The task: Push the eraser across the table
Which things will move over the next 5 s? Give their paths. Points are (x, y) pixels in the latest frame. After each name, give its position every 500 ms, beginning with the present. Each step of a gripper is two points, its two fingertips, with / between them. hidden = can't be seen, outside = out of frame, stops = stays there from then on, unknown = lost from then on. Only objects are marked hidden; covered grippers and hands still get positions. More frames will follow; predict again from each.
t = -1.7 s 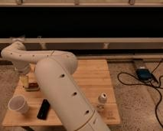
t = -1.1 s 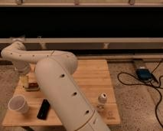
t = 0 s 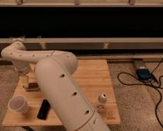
translucent plastic cup: (19, 104) (19, 104) (19, 104) (16, 106) (13, 108) stops
robot's right gripper: (26, 88)/(30, 75) (30, 87)/(34, 73) (38, 89)/(44, 74) (27, 103)/(35, 85) (22, 116)/(34, 96) (30, 120)/(44, 100) (27, 120)/(42, 100) (27, 120)/(42, 100) (28, 127)/(43, 105) outside/(34, 117) (33, 125)/(34, 123)

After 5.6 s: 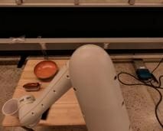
black eraser: (44, 109) (44, 109) (44, 109) (45, 108) (47, 105) (48, 101) (51, 96) (54, 92) (58, 88) (61, 84) (63, 81)
robot's right gripper: (34, 126)/(35, 125) (35, 124)/(36, 122) (36, 123)/(37, 121) (38, 121)/(38, 119) (39, 116)/(40, 115) (41, 111)/(41, 109) (42, 106)/(43, 105) (45, 100)/(46, 99) (49, 94)/(49, 93) (52, 90)/(52, 89) (54, 87)/(54, 86)

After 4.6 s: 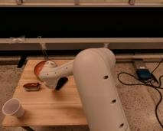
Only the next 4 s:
black eraser: (61, 84) (64, 80) (67, 77) (70, 74) (73, 72) (76, 71) (78, 69) stops
robot's right gripper: (52, 89)/(53, 89) (55, 86)/(55, 85) (57, 82)/(58, 81) (61, 79)/(61, 78) (64, 76)/(65, 76) (67, 74)/(68, 74) (69, 73)/(70, 72) (70, 72)/(71, 71) (69, 72)/(72, 68)

